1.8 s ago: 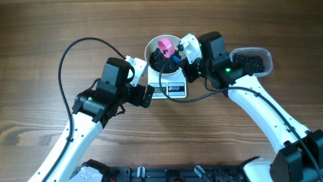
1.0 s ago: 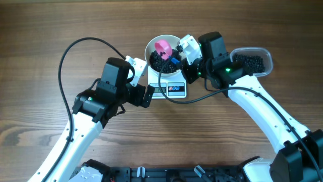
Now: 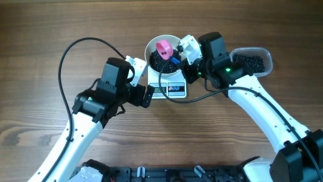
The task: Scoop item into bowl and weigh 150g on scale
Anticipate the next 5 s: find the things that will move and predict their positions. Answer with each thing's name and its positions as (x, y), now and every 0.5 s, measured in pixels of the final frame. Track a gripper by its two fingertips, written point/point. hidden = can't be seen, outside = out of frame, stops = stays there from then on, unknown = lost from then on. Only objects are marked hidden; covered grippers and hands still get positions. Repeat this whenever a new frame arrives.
pink scoop with blue handle: (168, 53) (167, 54) (167, 55) (167, 54) (168, 54) (169, 54) (187, 34) (250, 38) (262, 58) (256, 65) (254, 69)
right gripper: (175, 62)/(177, 60) (175, 63)/(177, 60) (174, 64)/(176, 61) (175, 63)/(177, 61) (176, 63)/(178, 60) (176, 63)/(178, 60) (194, 47)/(196, 45) (252, 51)/(255, 50) (263, 68)/(266, 66) (257, 73)/(261, 68) (253, 77)/(260, 63)

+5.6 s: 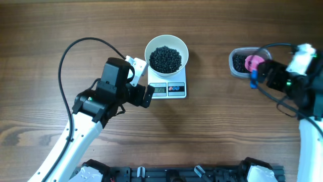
right gripper: (255, 79)/(261, 64) (232, 86)/(235, 63) (233, 83)/(236, 60) (233, 85)/(249, 69) (234, 86)/(261, 78) (235, 88)/(268, 85) (233, 92)/(263, 91) stops

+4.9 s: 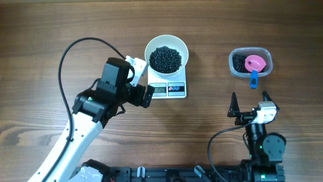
left gripper: (134, 69)/(153, 87) (134, 69)/(153, 87) (134, 69)/(153, 87) (109, 75)/(135, 84) (97, 82)/(125, 86) (94, 91)/(121, 92) (93, 93)/(121, 95) (91, 94)/(118, 94) stops

